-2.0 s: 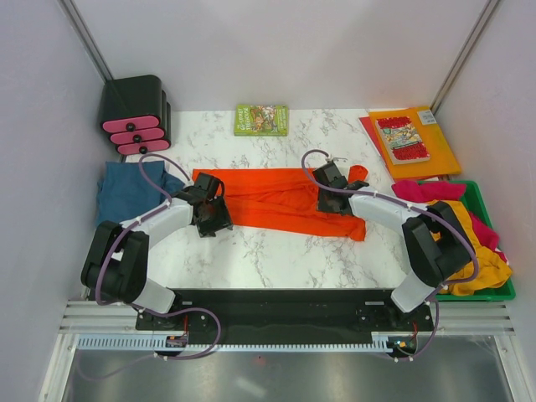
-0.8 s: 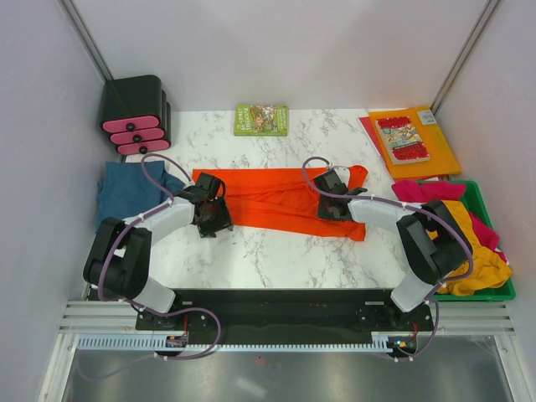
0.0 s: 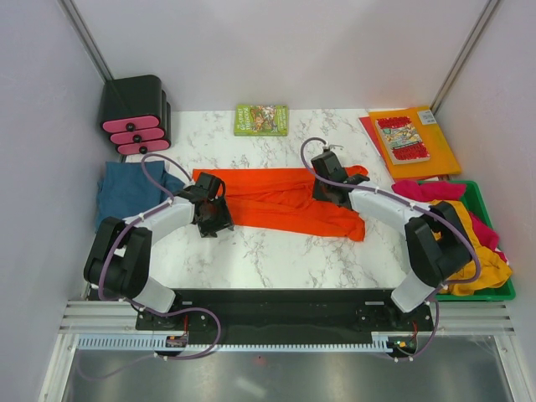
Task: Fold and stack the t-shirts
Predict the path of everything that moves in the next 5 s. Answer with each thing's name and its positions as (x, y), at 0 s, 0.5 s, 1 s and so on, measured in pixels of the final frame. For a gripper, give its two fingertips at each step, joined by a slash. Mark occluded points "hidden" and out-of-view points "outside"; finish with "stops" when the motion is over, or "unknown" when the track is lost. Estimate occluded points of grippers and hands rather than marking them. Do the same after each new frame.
orange t-shirt: (281, 199) (281, 199) (281, 199) (281, 199) (279, 194) (273, 197) (269, 203) (277, 203) (285, 203) stops
robot's left gripper: (217, 234)/(232, 229) (217, 234)/(233, 228) (217, 212)/(232, 206) (216, 207)/(229, 202) (221, 218)/(233, 214) (244, 241)/(257, 239) (219, 209)/(236, 203) (206, 229)/(223, 223) (206, 235)/(222, 229) (215, 243)/(232, 237) (221, 242)/(236, 238)
robot's right gripper: (319, 194)/(319, 194) (304, 182)/(319, 183) (322, 200)/(322, 200) (326, 216)/(326, 216) (335, 196)/(335, 196) (325, 167)/(326, 167) (279, 197)/(284, 197) (271, 233)/(275, 232) (321, 231)/(327, 232) (327, 223)/(336, 225) (336, 178)/(343, 181)

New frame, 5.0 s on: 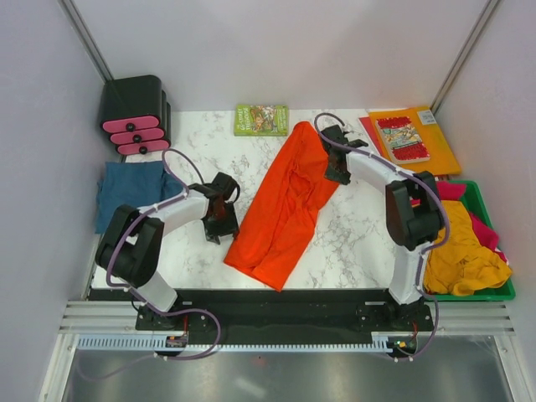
orange t-shirt: (287, 203) (292, 204) (307, 208) (313, 211) (314, 212) (318, 215) stops
robot's left gripper: (221, 242)/(236, 238) (227, 244)/(242, 242) (255, 255)/(269, 258) (261, 266)/(277, 270) (264, 269)/(279, 272) (295, 291)/(308, 296) (271, 294)/(288, 300) (279, 288)/(296, 292) (291, 289)/(307, 291) (291, 295)/(302, 297) (279, 297)/(293, 298)
robot's right gripper: (335, 180)/(342, 182) (345, 179)/(351, 181) (353, 169)/(359, 172) (355, 155)/(364, 159) (350, 228)/(359, 230) (355, 230)/(364, 233) (354, 229)/(364, 231) (353, 228)/(363, 230) (349, 229)/(359, 231) stops

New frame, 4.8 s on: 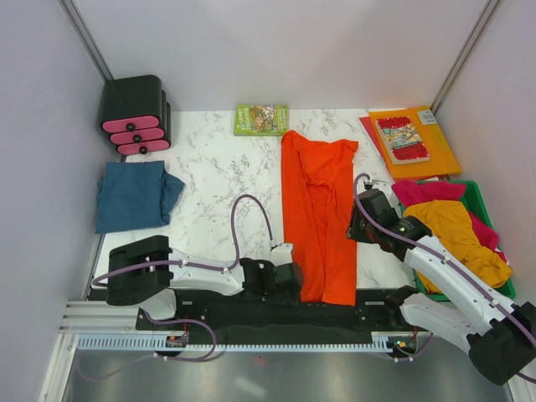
orange t-shirt: (320, 218) (320, 218) (320, 217) (320, 215) (320, 209) (320, 209) (320, 209) (320, 209) (320, 209) (319, 208) (304, 200)
robot's left gripper: (283, 297)/(300, 299) (281, 296)/(292, 297) (292, 295)/(292, 295) (302, 269)/(302, 269) (291, 238)/(291, 238) (293, 246)/(293, 246) (296, 242)/(300, 243) (280, 205)/(285, 205) (298, 162)/(298, 162) (292, 159)/(292, 159) (273, 162)/(273, 162)
robot's right gripper: (348, 231)/(358, 232) (346, 230)/(356, 231) (346, 230)/(355, 231) (338, 240)/(351, 242) (335, 254)/(346, 258) (334, 263)/(346, 267) (335, 246)/(347, 250) (342, 195)/(354, 199) (332, 184)/(343, 187) (328, 188)/(339, 190) (327, 190)/(337, 192)

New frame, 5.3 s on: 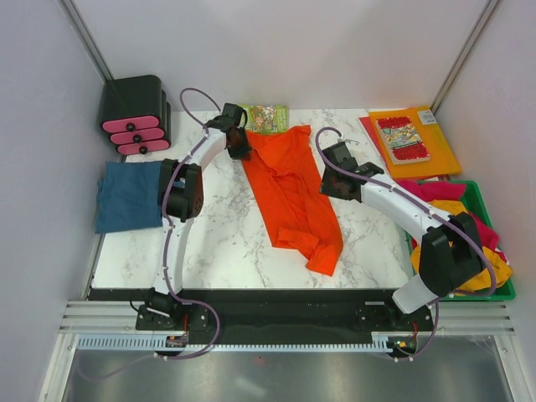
orange t-shirt: (293, 195) (292, 195) (291, 195) (288, 196) (283, 200) stops
robot's left gripper: (250, 159)/(250, 159) (247, 164)/(251, 163) (269, 184)/(272, 184) (274, 178)/(277, 178) (264, 183)/(269, 183) (242, 207)/(247, 207) (245, 234)/(255, 234) (252, 229)/(263, 227) (257, 232)/(260, 232) stops
robot's right gripper: (325, 190)/(335, 193) (329, 206)/(339, 208) (333, 225)/(343, 227) (321, 234)/(330, 235) (313, 240)/(324, 240) (314, 207)/(326, 208) (319, 214)/(331, 215) (322, 220)/(334, 221) (322, 220)/(334, 222) (321, 234)/(333, 235) (306, 276)/(317, 276)

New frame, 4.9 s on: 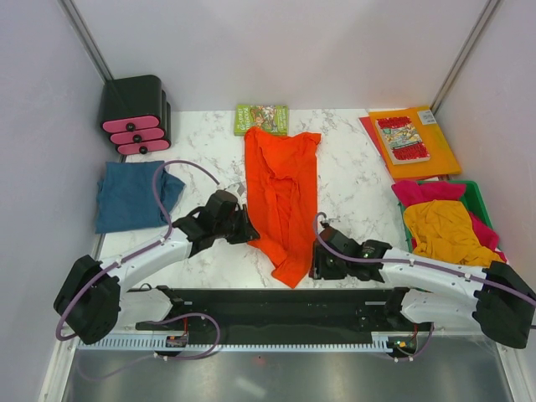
orange t-shirt: (283, 200) (283, 200) (283, 200) (283, 201) (282, 202) (282, 203) (282, 200) (282, 196) (282, 192) (282, 188) (282, 185)
robot's left gripper: (258, 235)/(258, 235) (258, 235)/(258, 235) (257, 235)/(257, 235) (254, 239)/(254, 239) (251, 241)/(251, 241) (251, 260)/(251, 260) (247, 283)/(247, 283) (264, 253)/(264, 253) (253, 220)/(253, 220) (255, 200)/(255, 200) (256, 193)/(256, 193)
robot's right gripper: (310, 274)/(321, 274) (293, 284)/(304, 284) (285, 284)/(291, 284) (296, 283)/(296, 283) (303, 263)/(303, 263) (315, 270)/(315, 270) (319, 285)/(319, 285) (315, 243)/(315, 243) (317, 211)/(317, 211) (313, 196)/(313, 196) (312, 191)/(312, 191)

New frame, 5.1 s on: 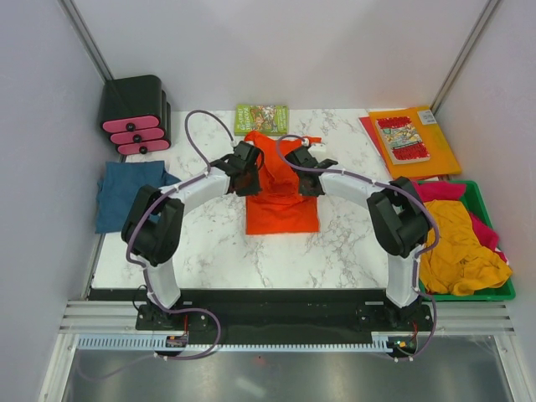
orange t-shirt: (282, 184) (281, 179) (281, 179) (281, 181) (282, 200) (281, 211) stops
robot's left gripper: (255, 192)/(255, 192) (257, 183)/(258, 183) (250, 179)/(259, 178) (261, 222)/(264, 221) (266, 247)/(268, 247) (261, 243)/(268, 243) (260, 253)/(263, 253) (260, 255)/(263, 255) (259, 258)/(263, 257) (263, 235)/(270, 235) (265, 231)/(265, 231)
robot's right gripper: (312, 192)/(312, 192) (310, 187)/(311, 187) (305, 181)/(305, 181) (305, 215)/(305, 215) (306, 241)/(306, 241) (293, 214)/(293, 214) (293, 222)/(293, 222) (298, 220)/(298, 220) (296, 191)/(296, 191) (293, 203)/(293, 203) (306, 232)/(306, 232)

